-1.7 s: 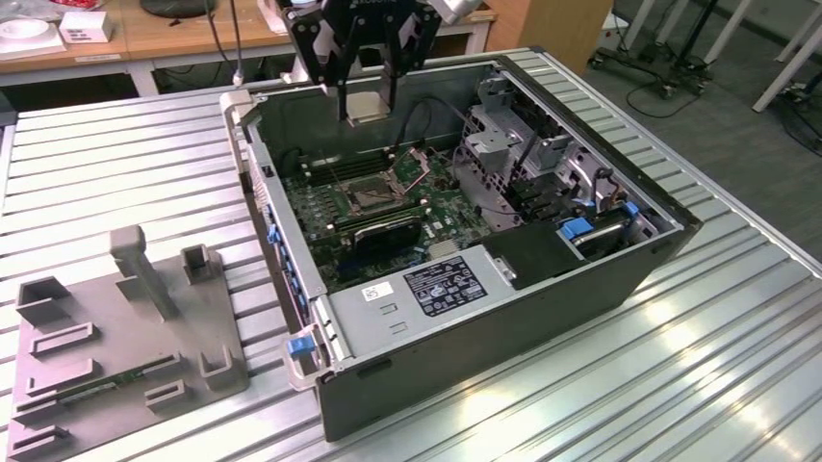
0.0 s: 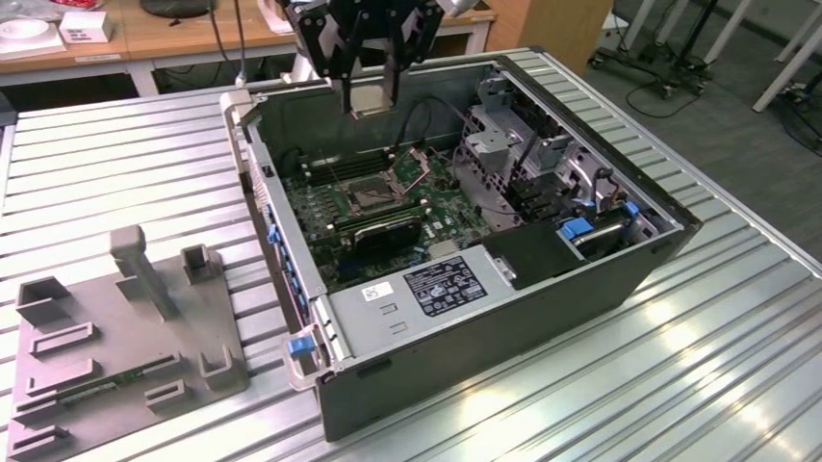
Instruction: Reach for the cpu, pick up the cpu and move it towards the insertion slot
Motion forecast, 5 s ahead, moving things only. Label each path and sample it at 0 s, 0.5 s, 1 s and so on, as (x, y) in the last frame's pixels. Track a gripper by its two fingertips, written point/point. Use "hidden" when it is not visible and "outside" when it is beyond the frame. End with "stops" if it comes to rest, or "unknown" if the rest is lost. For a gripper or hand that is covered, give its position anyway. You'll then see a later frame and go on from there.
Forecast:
square silver CPU: (370, 100) (372, 98) (374, 96) (376, 94) (379, 92) (381, 90) (383, 89) (385, 89) (387, 88) stops
black robot gripper: (348, 112)/(393, 104) (350, 110)/(396, 102) (353, 108)/(398, 100) (356, 105)/(401, 98) (357, 104)/(402, 96) (359, 103)/(404, 94) (361, 102)/(406, 93) (363, 101)/(408, 92) (366, 100)/(410, 92) stops

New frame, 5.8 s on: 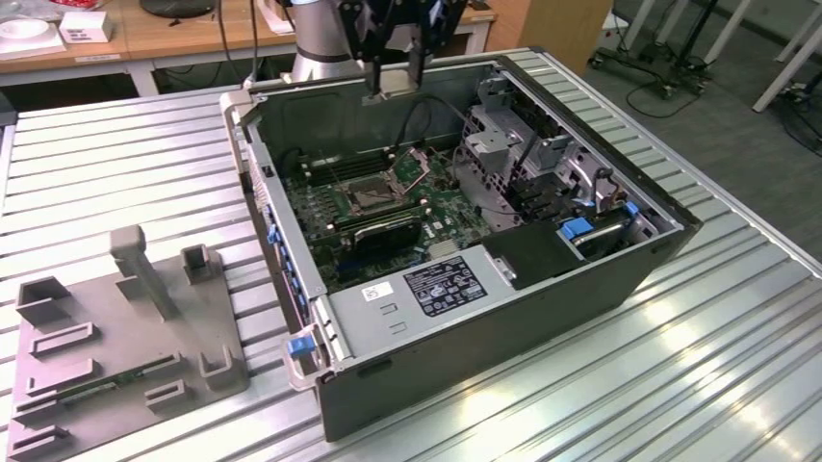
square silver CPU: (396, 83) (399, 82) (403, 79) (408, 77) (412, 75) (417, 74) (423, 72) (429, 71) (434, 70) stops
black robot gripper: (375, 95)/(419, 87) (379, 93)/(421, 85) (383, 91)/(426, 83) (387, 88)/(430, 81) (391, 87)/(433, 80) (397, 85)/(437, 79) (403, 83)/(443, 77) (410, 82)/(448, 75) (416, 80)/(454, 73) stops

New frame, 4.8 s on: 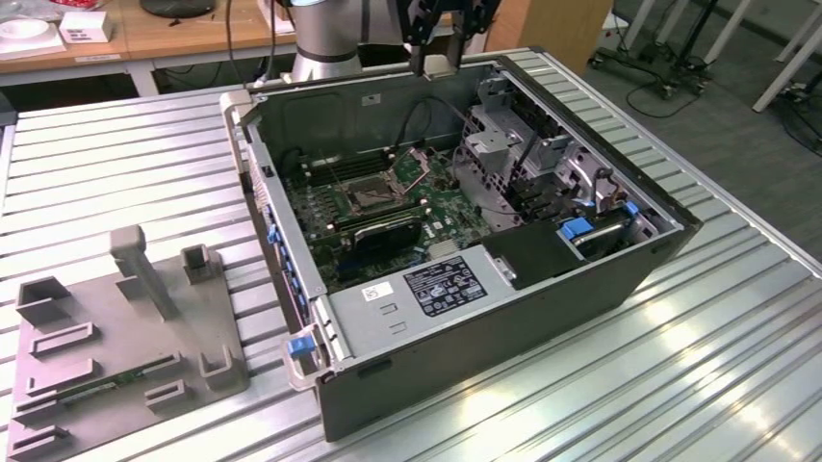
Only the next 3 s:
square silver CPU: (438, 67) (437, 67) (426, 69) (408, 73) (385, 78) stops
black robot gripper: (420, 77)/(457, 71) (419, 77)/(456, 71) (408, 79)/(445, 73) (389, 83)/(428, 76) (367, 89)/(406, 82) stops

